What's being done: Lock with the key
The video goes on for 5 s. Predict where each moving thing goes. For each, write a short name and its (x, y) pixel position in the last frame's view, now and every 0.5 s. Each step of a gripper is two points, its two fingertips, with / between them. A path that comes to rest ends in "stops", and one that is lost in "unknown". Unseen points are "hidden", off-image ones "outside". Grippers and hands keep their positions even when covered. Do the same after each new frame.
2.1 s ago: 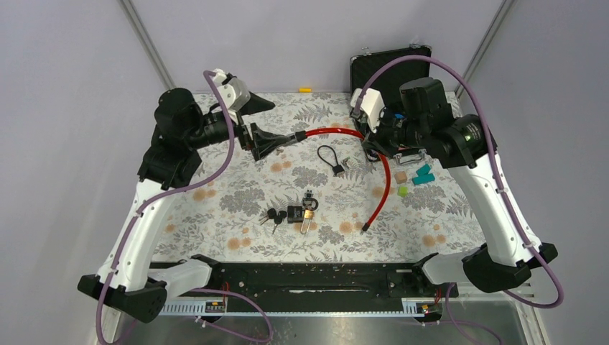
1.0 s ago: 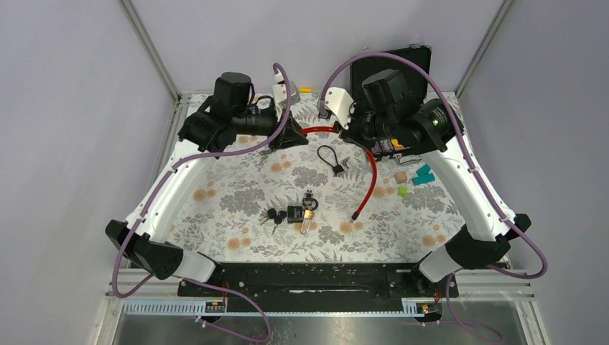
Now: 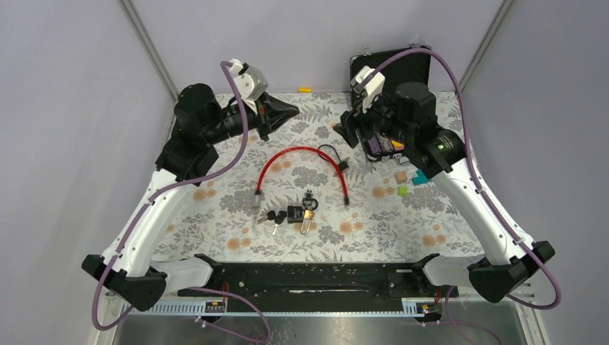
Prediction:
red cable lock: (302, 170) (295, 182) (295, 182) (295, 182) (295, 177) (303, 157) (306, 152) (306, 149) (307, 142) (304, 130) (289, 107)
silver cable lock keys: (257, 207) (221, 219) (221, 219) (221, 219) (225, 213) (238, 202) (242, 200) (246, 198) (258, 189) (267, 170) (265, 131)
robot's left gripper: (299, 108)/(299, 109) (272, 139)/(288, 146) (261, 167)/(278, 171) (253, 166)/(271, 167) (250, 164)/(269, 165) (252, 153)/(270, 156) (256, 145)/(270, 149) (258, 166)/(270, 167) (264, 164)/(266, 164) (268, 137)/(271, 138) (253, 90)/(256, 91)
robot's right gripper: (334, 127)/(352, 107) (320, 157)/(336, 151) (326, 170)/(339, 161) (325, 172)/(332, 166) (328, 169)/(328, 169) (337, 140)/(337, 140) (338, 136)/(338, 136) (337, 130)/(337, 130) (333, 125)/(333, 125) (333, 120)/(333, 120) (321, 124)/(336, 113)

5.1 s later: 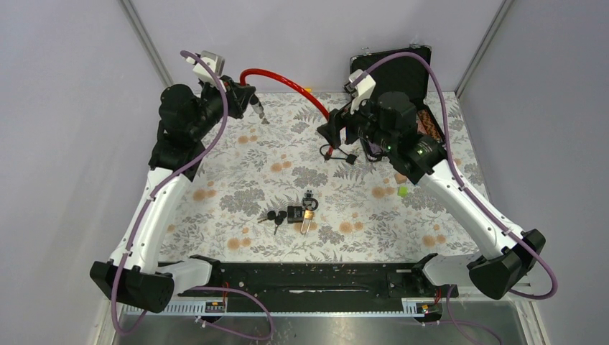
red cable lock: (285, 100) (278, 93) (285, 91) (285, 84) (279, 78) (274, 76) (272, 81) (270, 82) (262, 87) (252, 94) (245, 98)
silver cable lock keys: (265, 120) (260, 110) (268, 118) (291, 140) (299, 143) (302, 141) (302, 139) (300, 143) (301, 137) (303, 130) (303, 128)
robot's left gripper: (250, 85)/(254, 86) (243, 70)/(247, 70) (249, 76)/(252, 77) (271, 97)/(273, 96) (280, 103)/(282, 102) stops
robot's right gripper: (318, 128)/(337, 114) (315, 151)/(330, 137) (313, 141)/(315, 139) (302, 117)/(304, 115) (292, 99)/(295, 97) (290, 96)/(292, 94) (288, 102)/(291, 100) (287, 104)/(289, 101) (286, 108)/(294, 100) (284, 123)/(300, 103) (288, 132)/(304, 116)

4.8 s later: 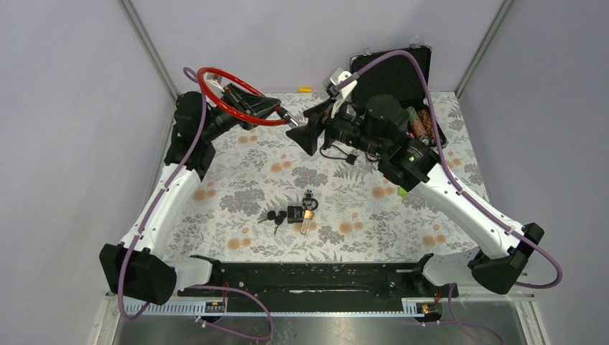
red cable lock: (245, 98) (245, 99) (245, 100) (245, 102) (243, 103) (243, 101) (242, 107) (245, 115) (233, 109) (230, 111) (246, 140)
silver cable lock keys: (304, 125) (301, 138) (299, 140) (301, 130) (298, 125) (299, 123) (297, 134) (299, 146) (303, 149) (304, 152) (296, 151)
robot's left gripper: (279, 102)/(279, 100) (278, 104)/(278, 102) (277, 106)/(277, 103) (274, 107)/(274, 104) (270, 107)/(271, 104) (269, 106)/(270, 103) (266, 115)/(266, 112) (268, 126)/(269, 123) (248, 118)/(249, 115) (246, 137)/(246, 134) (250, 162)/(251, 159)
robot's right gripper: (287, 131)/(303, 113) (299, 134)/(307, 128) (297, 136)/(300, 134) (300, 130)/(300, 130) (298, 126)/(298, 126) (299, 121)/(299, 121) (298, 133)/(298, 133) (301, 144)/(301, 144) (316, 149)/(316, 149) (311, 155)/(311, 155) (303, 154)/(303, 154)

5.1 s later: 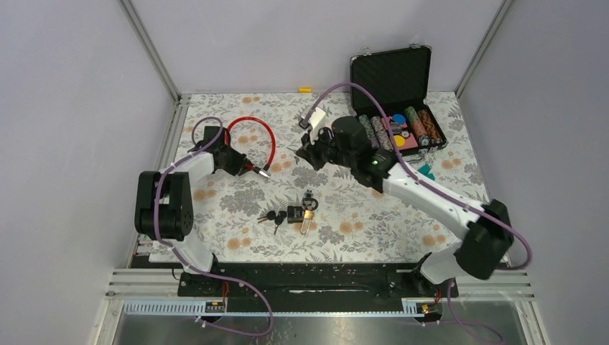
silver cable lock keys: (294, 151) (267, 152) (264, 157) stops
robot's left gripper: (251, 167)/(253, 165) (245, 175)/(256, 159) (228, 163)/(246, 144) (235, 162)/(254, 147) (242, 163)/(261, 150) (243, 163)/(261, 150) (243, 167)/(262, 154) stops
robot's right gripper: (298, 152)/(298, 152) (269, 152)/(269, 152) (263, 156)/(277, 155) (305, 183)/(319, 180) (308, 205)/(318, 200) (311, 201)/(327, 197) (303, 210)/(322, 209) (302, 208)/(312, 209) (308, 211)/(320, 211) (310, 216)/(317, 216) (300, 210)/(307, 208)

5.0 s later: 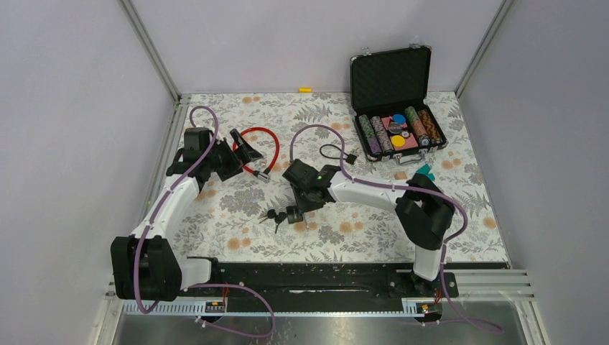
brass padlock: (304, 214) (281, 213) (279, 218) (286, 225) (286, 209) (297, 180) (299, 169) (298, 167) (299, 167) (300, 162) (298, 148)
black padlock: (295, 213) (279, 217) (277, 214) (279, 219) stops
black-headed key bunch: (274, 218) (272, 235) (271, 233) (272, 239) stops
robot's left gripper: (243, 169)/(261, 155) (243, 169)/(261, 155) (243, 171)/(261, 157) (245, 184)/(263, 170) (245, 185)/(263, 171) (263, 166)/(282, 163) (279, 161)/(294, 160) (295, 164)/(300, 163) (300, 169)/(301, 169) (301, 163)/(301, 162) (298, 147)/(298, 146)
robot's right gripper: (302, 211)/(309, 209) (273, 207)/(280, 206) (276, 219)/(281, 218) (280, 225)/(285, 223) (278, 207)/(283, 205) (298, 168)/(303, 173) (298, 161)/(302, 167) (298, 159)/(302, 165) (299, 160)/(304, 166) (297, 156)/(308, 166) (307, 138)/(319, 140)

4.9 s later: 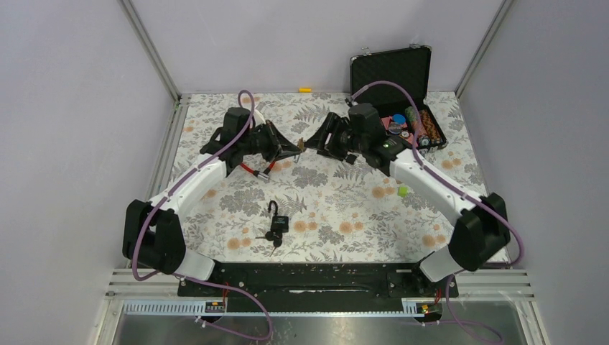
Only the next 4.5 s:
brass padlock: (300, 150) (291, 143) (286, 140) (285, 140) (286, 143) (294, 153) (302, 163) (301, 168) (301, 166) (299, 159)
robot's left gripper: (300, 151)/(301, 151) (291, 140)/(291, 140) (287, 141)/(287, 140) (285, 139)/(286, 138) (284, 140)/(286, 135) (276, 146)/(285, 126) (283, 130)/(297, 138) (296, 147)/(297, 163) (297, 158)/(295, 169) (297, 161)/(296, 163)
robot's right gripper: (305, 144)/(317, 151) (290, 154)/(301, 145) (284, 152)/(293, 142) (284, 147)/(286, 145) (290, 140)/(290, 140) (304, 134)/(304, 134) (315, 157)/(315, 157) (314, 167)/(314, 167) (315, 165)/(315, 165) (311, 158)/(311, 158)

